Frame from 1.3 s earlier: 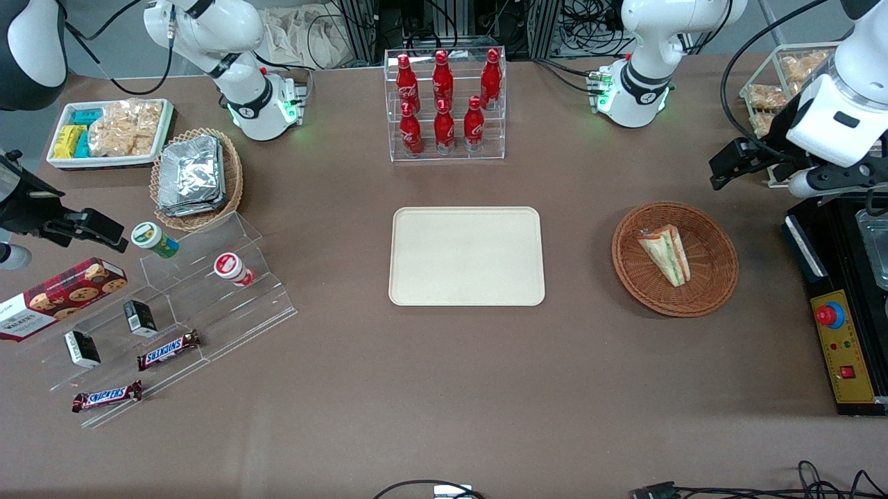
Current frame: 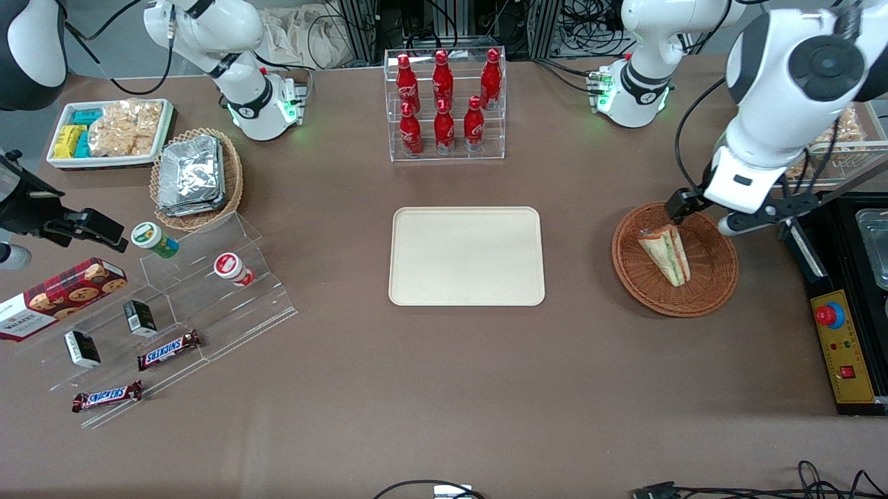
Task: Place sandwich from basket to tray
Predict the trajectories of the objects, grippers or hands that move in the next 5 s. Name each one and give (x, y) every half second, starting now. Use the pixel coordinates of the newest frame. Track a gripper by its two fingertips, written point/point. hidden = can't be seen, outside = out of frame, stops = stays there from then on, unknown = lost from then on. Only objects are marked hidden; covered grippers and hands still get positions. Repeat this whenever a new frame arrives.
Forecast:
wrapped triangular sandwich: (666, 255) (666, 255) (666, 255) (666, 255) (666, 255) (680, 248) (724, 227) (720, 200) (628, 178) (585, 207) (549, 242)
gripper: (677, 220)/(724, 205) (678, 239)/(716, 224) (670, 251)/(702, 235) (658, 253)/(689, 237) (658, 251)/(679, 240) (666, 249)/(676, 244) (723, 213)/(731, 210) (766, 189)/(776, 187) (631, 158)/(642, 158) (531, 178)/(541, 177) (512, 227)/(520, 227)

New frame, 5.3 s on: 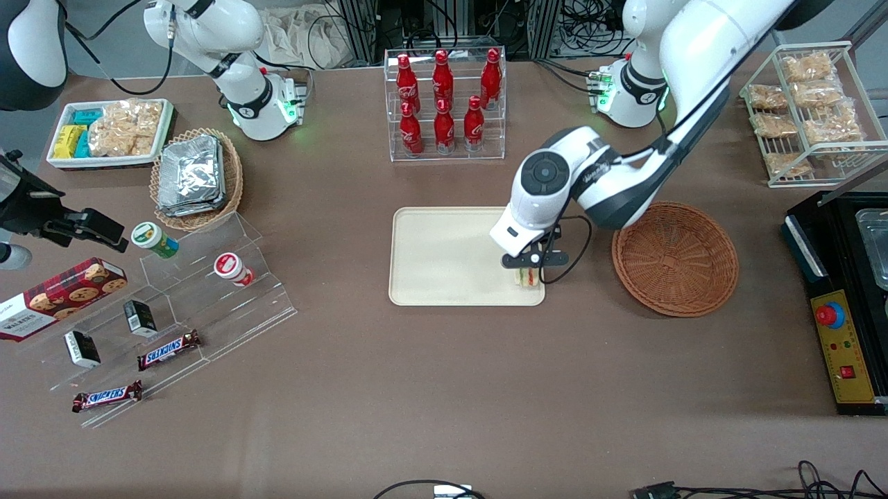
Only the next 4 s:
gripper: (522, 245)/(529, 245) (519, 252)/(527, 252) (512, 253)/(537, 253) (504, 255)/(542, 253) (530, 251)/(576, 244) (625, 270)/(680, 266) (662, 239)/(721, 234) (689, 234)/(748, 225) (711, 231)/(767, 223)

